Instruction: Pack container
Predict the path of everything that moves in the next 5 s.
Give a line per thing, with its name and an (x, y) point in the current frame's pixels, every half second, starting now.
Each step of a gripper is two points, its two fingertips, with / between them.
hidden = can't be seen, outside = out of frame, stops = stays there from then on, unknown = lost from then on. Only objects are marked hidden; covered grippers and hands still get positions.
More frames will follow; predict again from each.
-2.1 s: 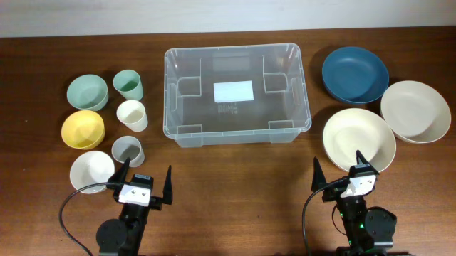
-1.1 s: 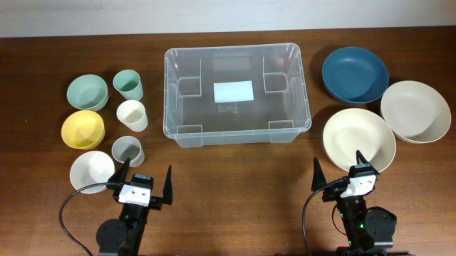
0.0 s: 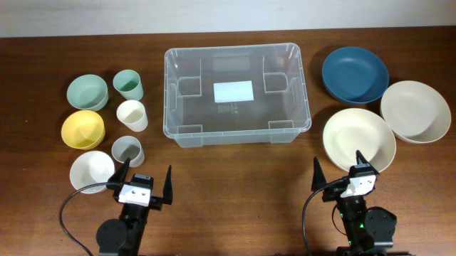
robot's right gripper: (316, 158)/(353, 153) (327, 150)/(366, 145) (343, 140)/(384, 148) (380, 147)/(399, 180) (374, 155)/(387, 189) (371, 149)/(385, 180) (369, 150)/(383, 180) (369, 151)/(382, 178) (368, 159)/(377, 176) (370, 164)/(374, 172) (368, 167)/(369, 167)

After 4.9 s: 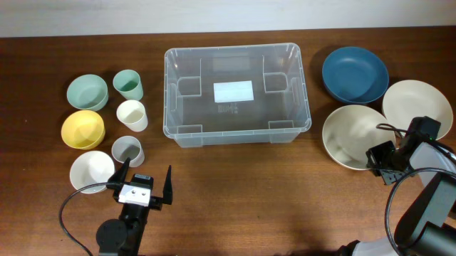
large cream bowl: (358, 137) (357, 142) (385, 100) (314, 66) (275, 63) (244, 68) (220, 73) (218, 77) (216, 82) (215, 85) (212, 92)
robot's right gripper: (369, 167)/(369, 167) (370, 171)/(370, 171) (397, 135)/(397, 135) (342, 90)/(342, 90) (254, 90)/(254, 90) (244, 92)/(244, 92) (246, 90)/(246, 90) (241, 94)/(241, 94) (240, 98)/(241, 99) (239, 100)/(241, 101) (234, 104)/(238, 107)

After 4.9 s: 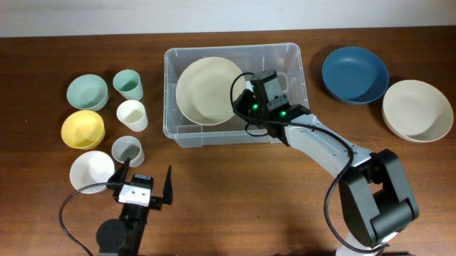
large cream bowl: (212, 91) (212, 95) (213, 100) stops
robot's right gripper: (234, 104)/(238, 106) (233, 105)/(238, 108) (228, 104)/(238, 112) (227, 98)/(247, 113) (290, 45)/(320, 67) (410, 92)/(428, 126) (398, 117)/(407, 149) (407, 124)/(411, 155) (408, 122)/(413, 153) stops

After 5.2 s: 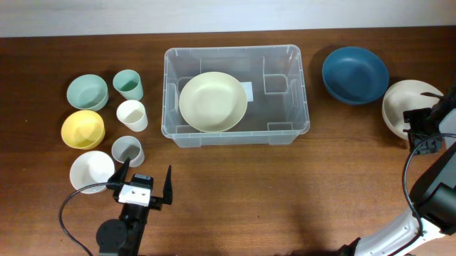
large beige bowl: (418, 111) (418, 111) (417, 111) (417, 112) (424, 100) (419, 60) (330, 36) (225, 57) (211, 78) (212, 87) (212, 94)
robot's right gripper: (407, 124)/(412, 148) (408, 125)/(412, 146) (406, 131)/(410, 150) (416, 142)/(417, 147) (425, 138)/(425, 138) outside (323, 48)/(323, 48) (249, 70)/(249, 70) (243, 83)/(243, 83) (243, 97)/(243, 97) (241, 98)/(243, 98)

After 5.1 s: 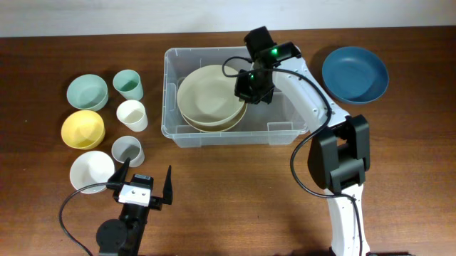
large blue bowl: (355, 75) (355, 75) (355, 75) (355, 75) (355, 75) (355, 75) (355, 75) (355, 75) (355, 75) (352, 76) (346, 77)
robot's right gripper: (240, 100)/(241, 100) (235, 100)/(240, 101) (228, 99)/(246, 105) (245, 81)/(266, 90) (370, 53)/(390, 80) (354, 81)/(370, 104) (351, 88)/(365, 112) (354, 96)/(361, 110) (356, 98)/(361, 108) (359, 103)/(360, 103) (363, 100)/(363, 100)

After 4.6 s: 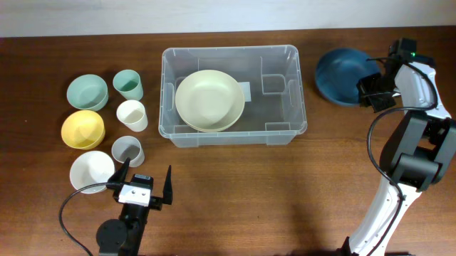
large blue bowl: (348, 77) (345, 78) (345, 78) (345, 78) (345, 78) (345, 78) (343, 78) (347, 77) (370, 62) (338, 38) (255, 41)
robot's right gripper: (359, 103)/(360, 103) (369, 96)/(369, 96) (379, 84)/(379, 84) (357, 91)/(362, 98) (357, 90)/(366, 103) (352, 98)/(360, 111) (355, 104)/(355, 105) (358, 102)/(358, 102) (382, 96)/(382, 96) (374, 56)/(374, 56) (274, 63)/(274, 63)

